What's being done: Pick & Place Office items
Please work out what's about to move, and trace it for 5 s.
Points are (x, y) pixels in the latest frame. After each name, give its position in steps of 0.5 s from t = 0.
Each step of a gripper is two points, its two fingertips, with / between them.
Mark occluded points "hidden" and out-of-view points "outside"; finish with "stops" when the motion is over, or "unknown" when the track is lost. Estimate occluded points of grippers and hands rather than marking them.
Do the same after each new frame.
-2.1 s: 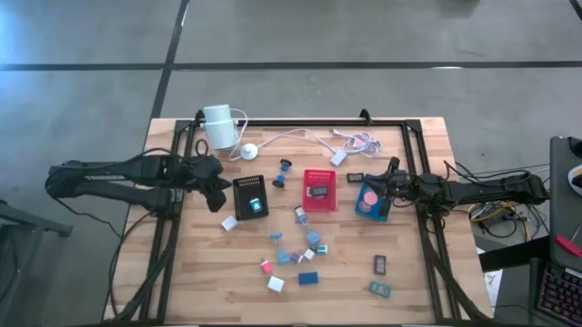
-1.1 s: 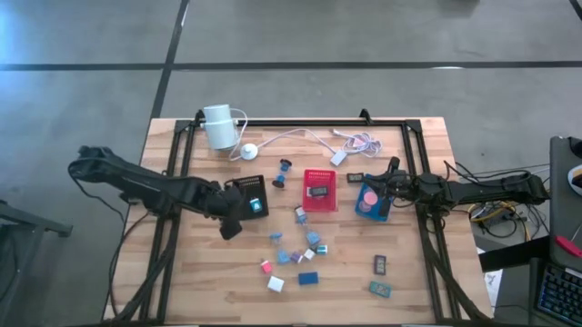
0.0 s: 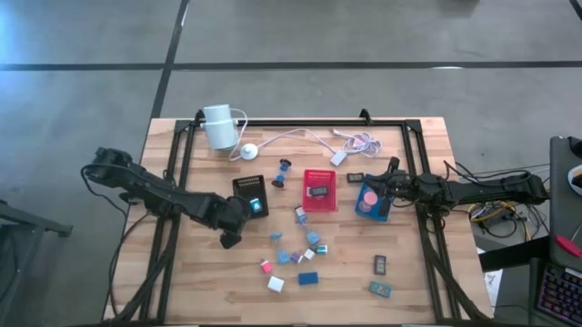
white box-shaped sharpener: hidden hidden hidden (235, 220) (229, 204) (222, 188) (221, 185) (220, 184) (218, 181) (217, 179) (223, 171)
robot's left gripper: (223, 215)/(232, 231) (226, 220)/(231, 231) (231, 229)/(233, 237) (236, 212)/(235, 222) (227, 187)/(227, 198) (225, 182)/(226, 192) (225, 183)/(226, 193) (225, 185)/(226, 195) (225, 186)/(226, 195) (223, 179)/(224, 188) (222, 165)/(225, 176)

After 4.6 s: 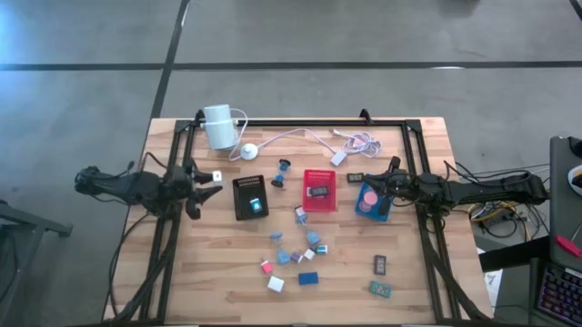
white box-shaped sharpener: (216, 178) (224, 169) (234, 165) (245, 168) (256, 173) (260, 180) hidden hidden hidden hidden hidden
robot's left gripper: (221, 176)/(222, 185) (225, 164)/(227, 175) (235, 159)/(238, 170) (247, 163)/(250, 174) (253, 170)/(256, 179) (252, 180)/(254, 189) (247, 185)/(250, 194) (249, 187)/(251, 196) (250, 188)/(251, 197) (249, 185)/(251, 202) (250, 181)/(251, 197)

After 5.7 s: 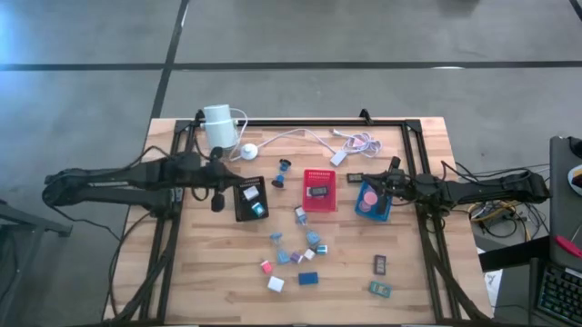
robot's right gripper: (361, 176)/(361, 176) (361, 176)/(361, 176) (361, 176)/(361, 176) (360, 176)/(360, 176) (361, 177)/(361, 177) (357, 181)/(357, 181) (350, 189)/(350, 189) (346, 201)/(346, 201) (346, 211)/(346, 211) (336, 217)/(336, 217) (325, 218)/(325, 218)

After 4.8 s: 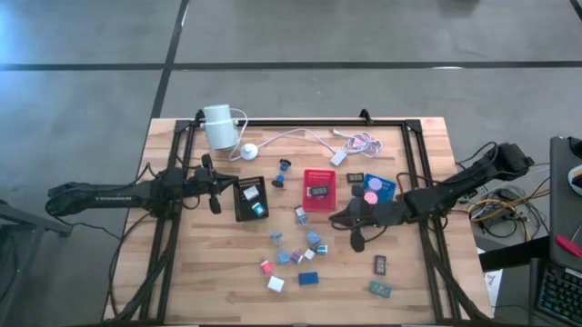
light blue hourglass: (307, 230) (307, 230) (307, 230) (307, 230) (307, 230) (307, 230) (307, 229) (305, 231) (304, 228) (303, 218) (303, 212)
robot's left gripper: (239, 178)/(239, 179) (239, 178)/(239, 179) (239, 178)/(239, 179) (239, 178)/(239, 179) (239, 178)/(239, 179) (239, 178)/(239, 179) (239, 179)/(239, 179) (239, 179)/(239, 180) (240, 196)/(239, 196) (246, 190)/(246, 193) (269, 186)/(267, 202)
robot's right gripper: (328, 218)/(328, 218) (323, 221)/(323, 220) (309, 239)/(317, 225) (308, 243)/(318, 230) (309, 245)/(319, 232) (309, 243)/(318, 232) (311, 243)/(317, 234) (312, 246)/(316, 235) (314, 239)/(315, 227) (314, 224)/(314, 212) (317, 215)/(317, 203)

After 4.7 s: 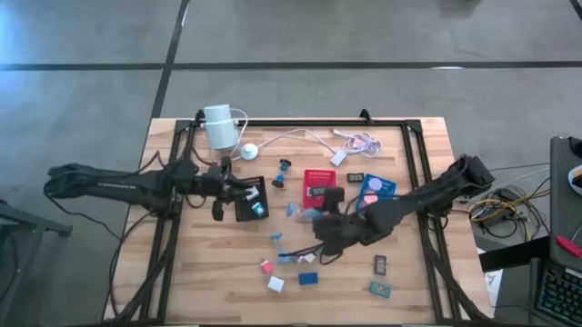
light blue hourglass: (304, 213) (303, 211) (302, 208) (301, 206) (300, 206) (299, 205) (298, 205) (298, 205) (293, 204) (277, 201) (267, 199)
robot's left gripper: (254, 187)/(253, 193) (281, 187)/(276, 210) (293, 191)/(288, 215) (294, 193)/(288, 217) (295, 192)/(290, 216) (293, 196)/(290, 210) (294, 193)/(290, 213) (294, 197)/(290, 211) (290, 196)/(286, 210) (268, 191)/(264, 206) (258, 191)/(255, 205)
robot's right gripper: (315, 220)/(315, 208) (317, 216)/(317, 204) (316, 218)/(315, 205) (315, 215)/(315, 202) (314, 216)/(313, 203) (311, 216)/(311, 203) (311, 215)/(311, 203) (311, 215)/(310, 202) (310, 216)/(310, 198) (311, 211)/(312, 191) (319, 209)/(321, 189)

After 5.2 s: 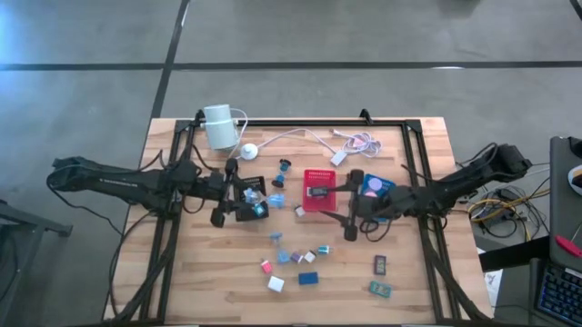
light blue hourglass: (266, 199) (272, 198) (276, 196) (280, 195) (284, 194) (285, 195) (297, 196) (331, 192) (353, 186) (358, 185) (361, 183)
robot's left gripper: (258, 191)/(255, 205) (264, 191)/(261, 204) (275, 185)/(273, 199) (277, 186)/(275, 200) (277, 186)/(275, 200) (277, 188)/(274, 202) (266, 182)/(260, 207) (247, 194)/(244, 207) (238, 199)/(238, 200) stops
robot's right gripper: (321, 210)/(323, 191) (320, 211)/(324, 188) (301, 210)/(307, 185) (288, 209)/(295, 186) (290, 204)/(294, 189) (291, 203)/(294, 191) (306, 204)/(308, 190) (343, 198)/(342, 183) (362, 192)/(361, 180) (365, 193)/(365, 182) (367, 189)/(367, 177)

